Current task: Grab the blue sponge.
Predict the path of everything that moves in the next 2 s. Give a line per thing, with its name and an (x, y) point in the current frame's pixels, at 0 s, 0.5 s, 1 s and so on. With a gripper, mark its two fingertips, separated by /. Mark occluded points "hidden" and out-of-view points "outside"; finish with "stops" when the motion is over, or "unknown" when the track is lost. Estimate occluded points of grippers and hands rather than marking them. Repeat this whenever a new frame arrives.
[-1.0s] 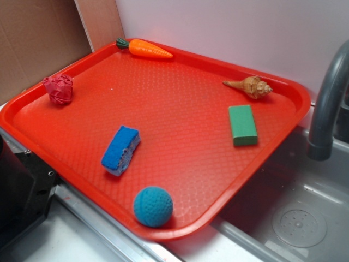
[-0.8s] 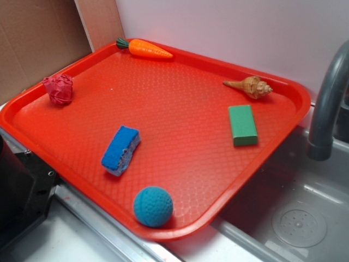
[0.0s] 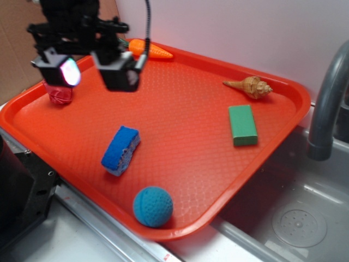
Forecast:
blue sponge: (121, 151) (121, 151) (121, 151) (100, 114) (72, 56)
robot's right gripper: (77, 85)/(123, 87) (92, 126)/(137, 125) (113, 152)/(153, 158) (112, 137)/(138, 142) (70, 53)/(94, 59)

